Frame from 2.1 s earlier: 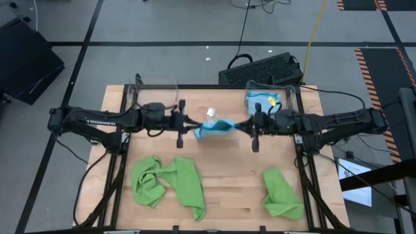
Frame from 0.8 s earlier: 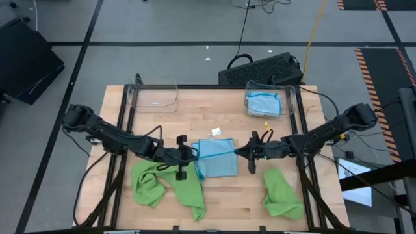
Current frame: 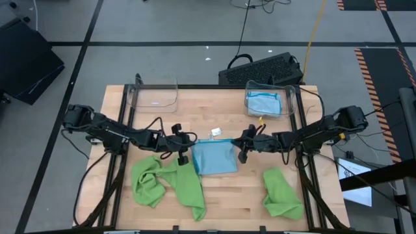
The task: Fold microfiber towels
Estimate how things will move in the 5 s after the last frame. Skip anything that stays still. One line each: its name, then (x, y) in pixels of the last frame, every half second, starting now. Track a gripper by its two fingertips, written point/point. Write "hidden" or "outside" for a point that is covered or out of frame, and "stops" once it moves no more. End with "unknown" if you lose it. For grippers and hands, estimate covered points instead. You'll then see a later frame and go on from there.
blue microfiber towel: (214, 157) (214, 156) (214, 155) (214, 155) (216, 159) (218, 160) (220, 161) (221, 164) (222, 165) (222, 160) (222, 159)
robot's left gripper: (194, 143)/(194, 144) (193, 137)/(194, 142) (199, 139)/(201, 145) (199, 147)/(200, 151) (207, 135)/(208, 139) (207, 153)/(208, 157) (205, 148)/(206, 151) (212, 140)/(212, 144) (208, 155)/(209, 158) (210, 141)/(210, 144) (214, 147)/(214, 151)
robot's right gripper: (231, 141)/(232, 141) (231, 139)/(234, 134) (227, 144)/(229, 139) (222, 149)/(222, 148) (231, 156)/(231, 156) (229, 151)/(229, 151) (236, 154)/(236, 154) (237, 163)/(237, 163) (234, 160)/(234, 160) (241, 167)/(241, 167) (236, 169)/(236, 169)

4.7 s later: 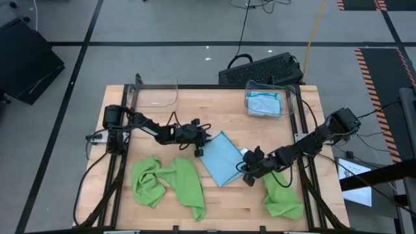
blue microfiber towel: (222, 159) (222, 159) (222, 159) (222, 159) (222, 159) (222, 159) (222, 158) (222, 158) (225, 162) (228, 172) (228, 175)
robot's left gripper: (211, 137)/(211, 140) (211, 163)/(210, 168) (206, 180)/(204, 186) (221, 182)/(217, 195) (223, 179)/(219, 188) (221, 182)/(221, 182) (222, 182)/(222, 182) (222, 182)/(222, 183) (221, 185)/(221, 185) (218, 191)/(218, 191) (214, 179)/(214, 179)
robot's right gripper: (241, 169)/(241, 169) (238, 168)/(238, 168) (241, 166)/(241, 166) (241, 167)/(241, 167) (243, 172)/(243, 172) (245, 172)/(245, 172) (244, 175)/(244, 165) (245, 170)/(245, 162) (244, 175)/(244, 174) (244, 189)/(244, 189) (242, 181)/(242, 181)

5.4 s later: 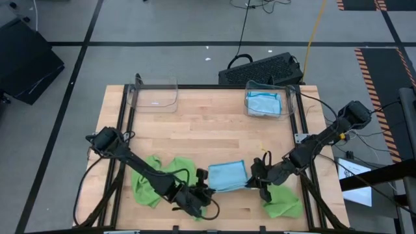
blue microfiber towel: (228, 176) (228, 171) (230, 169) (231, 167) (229, 168) (226, 155) (224, 153) (221, 152) stops
green microfiber towel: (281, 197) (280, 194) (280, 192) (277, 189) (277, 190) (277, 190) (272, 183) (271, 182) (270, 180) (267, 176) (263, 171)
robot's left gripper: (214, 191)/(214, 191) (212, 171)/(212, 172) (212, 166)/(212, 168) (213, 163)/(213, 164) (222, 169)/(222, 171) (213, 159)/(213, 161) (212, 157)/(212, 159) (210, 156)/(210, 158) (214, 152)/(214, 157) (242, 146)/(244, 156) (258, 144)/(259, 148)
robot's right gripper: (246, 187)/(246, 186) (243, 166)/(243, 166) (243, 161)/(243, 159) (241, 160)/(245, 150) (246, 173)/(247, 165) (251, 170)/(254, 159) (245, 161)/(249, 150) (248, 156)/(249, 155) (245, 152)/(247, 147) (241, 141)/(245, 131) (241, 140)/(244, 129)

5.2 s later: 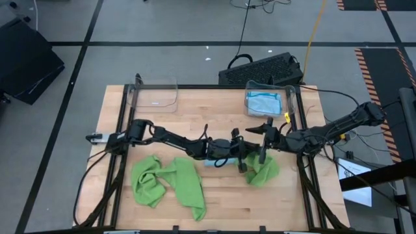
blue microfiber towel: (220, 152) (220, 152) (220, 152) (220, 152) (220, 152) (220, 152) (225, 151) (226, 147) stops
green microfiber towel: (261, 169) (262, 175) (263, 180) (259, 183) (256, 186) (258, 184) (258, 182) stops
robot's left gripper: (257, 150)/(257, 150) (262, 168)/(262, 168) (263, 180)/(263, 186) (245, 184)/(243, 193) (225, 165)/(225, 172) (215, 152)/(216, 159) (211, 146)/(212, 153) (217, 138)/(216, 145) (215, 136)/(215, 143) stops
robot's right gripper: (243, 140)/(246, 129) (250, 139)/(252, 128) (250, 148)/(251, 139) (255, 178)/(255, 170) (259, 187)/(258, 177) (247, 157)/(246, 147) (244, 155)/(241, 146) (245, 155)/(240, 146) stops

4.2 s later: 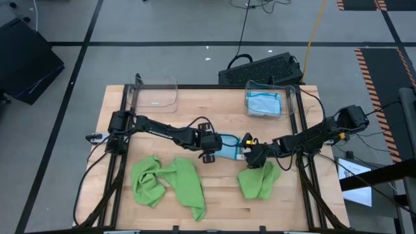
blue microfiber towel: (225, 146) (225, 145) (225, 145) (226, 145) (226, 146) (229, 142) (234, 138) (238, 136) (241, 133) (239, 135) (235, 138)
robot's left gripper: (212, 138)/(213, 145) (212, 139)/(213, 145) (213, 139)/(214, 146) (214, 140)/(215, 147) (216, 142)/(217, 149) (217, 136)/(218, 143) (225, 137)/(226, 150) (226, 134)/(229, 145) (229, 136)/(231, 141) (225, 131)/(225, 131) (222, 131)/(222, 132)
robot's right gripper: (242, 154)/(237, 146) (243, 156)/(238, 147) (240, 155)/(236, 146) (239, 154)/(236, 150) (238, 154)/(236, 152) (237, 148)/(236, 147) (240, 139)/(240, 139) (243, 135)/(243, 134) (244, 133)/(244, 133) (246, 137)/(246, 135) (250, 147)/(253, 139)

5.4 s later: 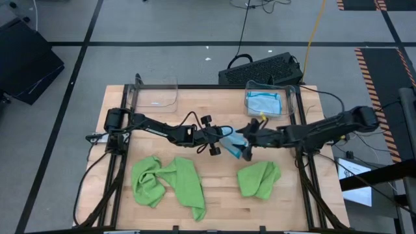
blue microfiber towel: (233, 141) (233, 141) (234, 139) (237, 133) (259, 111) (259, 95) (258, 95) (259, 98) (261, 100) stops
robot's left gripper: (222, 131)/(222, 132) (222, 132)/(222, 132) (223, 132)/(223, 133) (222, 132)/(224, 136) (222, 130)/(224, 138) stops
robot's right gripper: (232, 144)/(236, 132) (227, 144)/(230, 133) (229, 139)/(230, 135) (243, 133)/(243, 133) (265, 104)/(266, 104) (265, 86)/(265, 86) (258, 87)/(258, 86) (263, 90)/(263, 90) (265, 95)/(265, 93) (266, 101)/(264, 94) (268, 104)/(268, 96)

